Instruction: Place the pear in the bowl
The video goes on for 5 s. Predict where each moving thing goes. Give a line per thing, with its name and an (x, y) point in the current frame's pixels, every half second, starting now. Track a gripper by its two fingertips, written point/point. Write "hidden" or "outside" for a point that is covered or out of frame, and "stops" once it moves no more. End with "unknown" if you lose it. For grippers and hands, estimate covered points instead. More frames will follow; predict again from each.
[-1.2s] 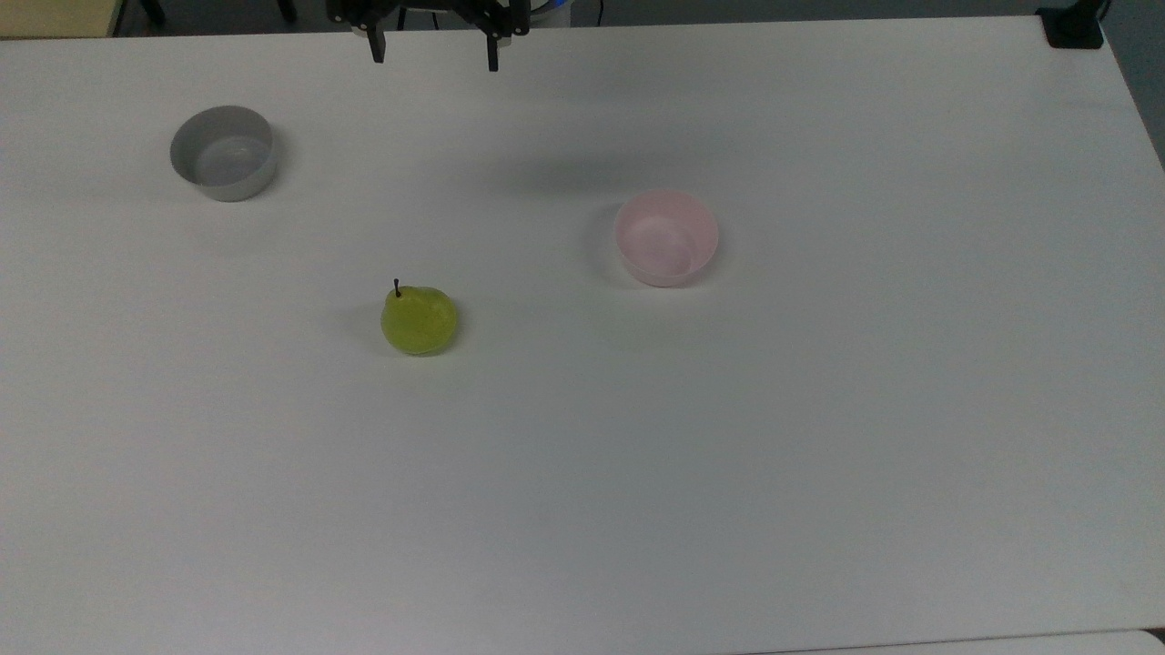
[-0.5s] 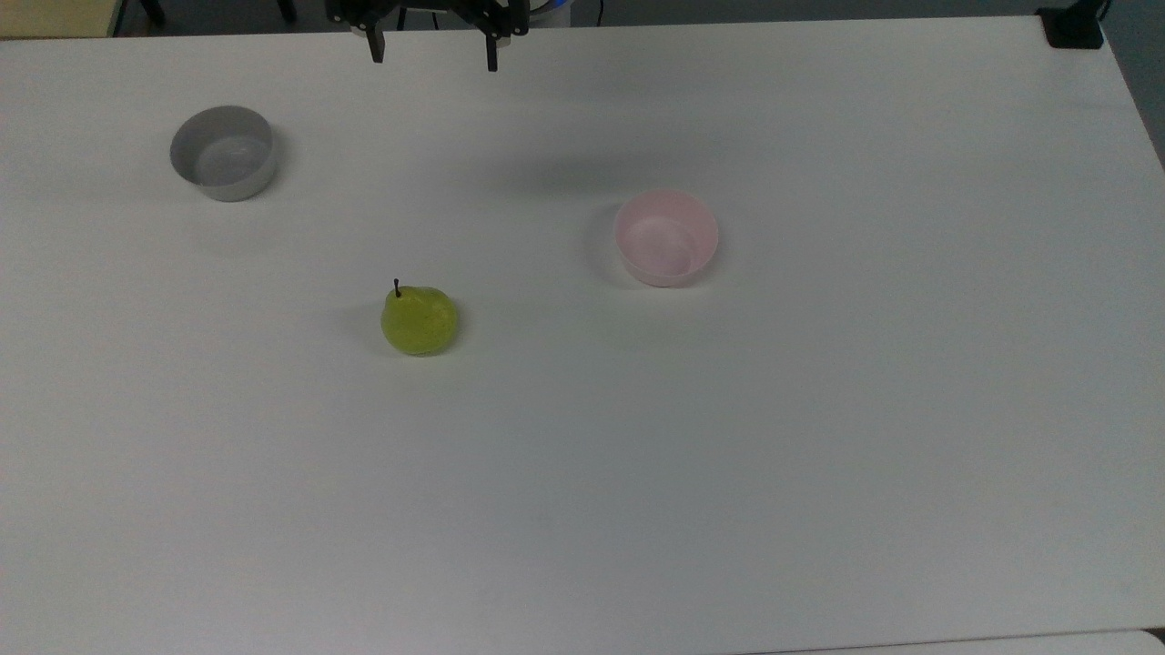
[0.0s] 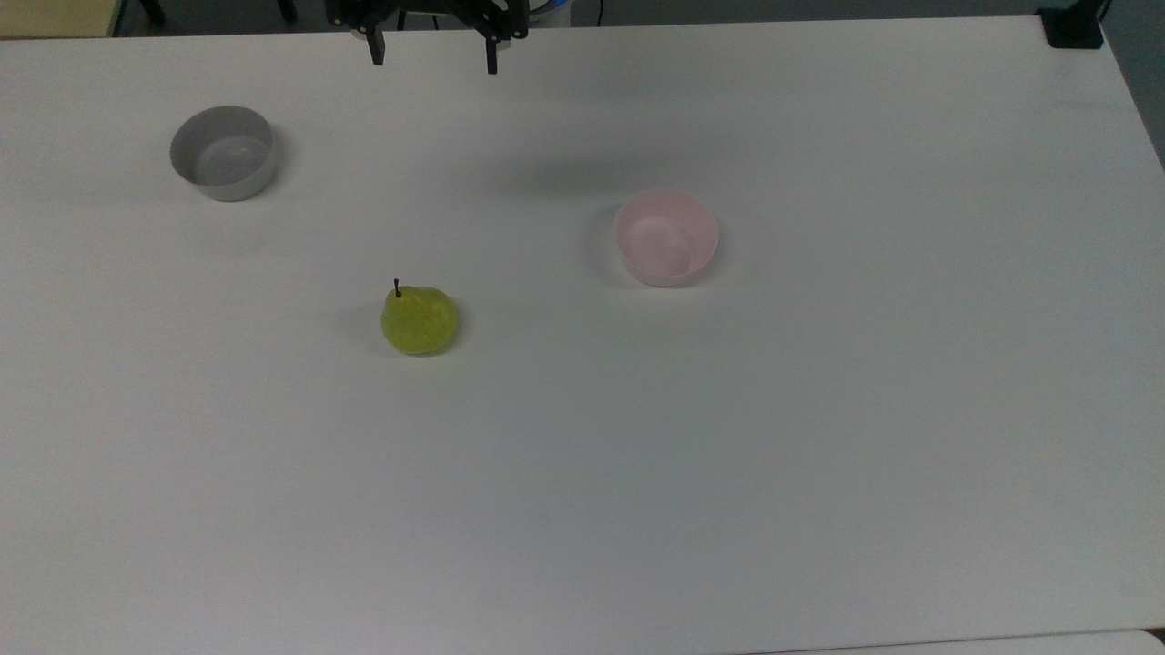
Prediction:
green pear: (419, 320) (419, 320) (419, 320) (419, 320) (417, 321) (415, 323) (415, 327) (415, 327) (407, 306) (394, 257) (416, 207)
gripper: (386, 59)/(489, 67) (374, 109)/(477, 118) (359, 198)/(458, 207) (363, 264)/(452, 273) (364, 293)/(448, 300) (371, 319)/(452, 324) (375, 329)/(456, 333) (379, 331)/(450, 334) (376, 320)/(449, 324) (348, 256)/(431, 264) (343, 192)/(433, 200)

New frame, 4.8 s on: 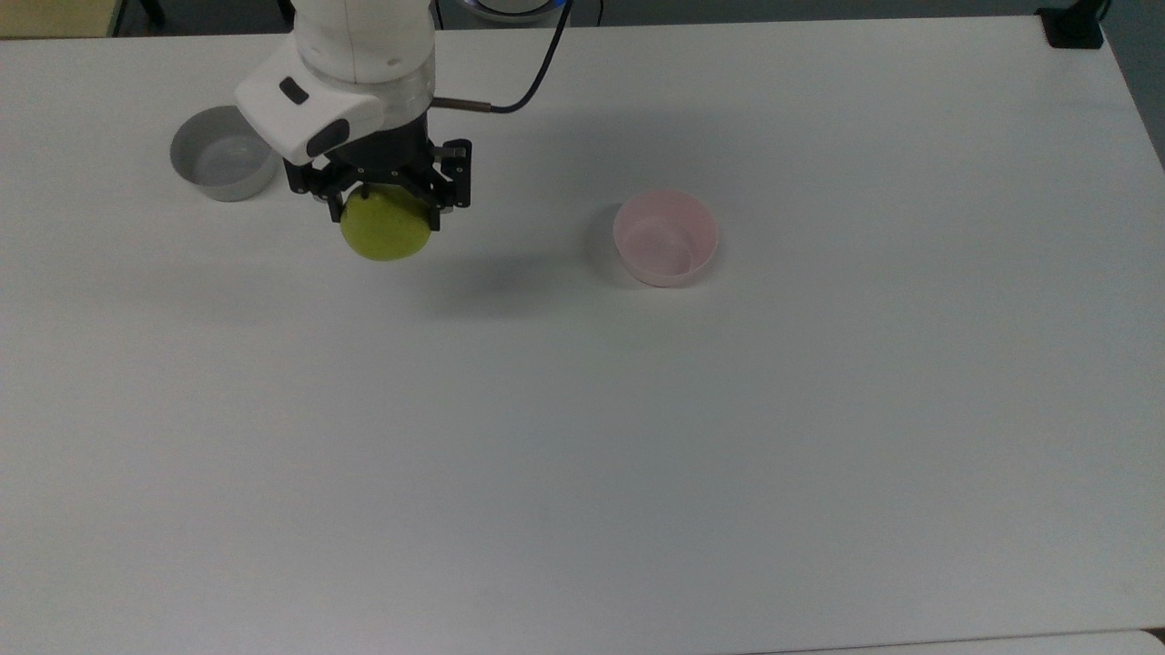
green pear: (386, 220) (455, 190) (616, 140) (688, 111) (682, 143) (669, 196) (665, 224) (661, 234) stops
gripper: (342, 215)/(430, 223) (404, 189)/(495, 190) (594, 150)/(680, 139) (661, 109)/(741, 96) (651, 161)/(722, 148) (639, 212)/(705, 201) (636, 237)/(701, 227) (635, 245)/(699, 235) (631, 243)/(704, 233) (631, 224)/(709, 216) (615, 127)/(707, 128)

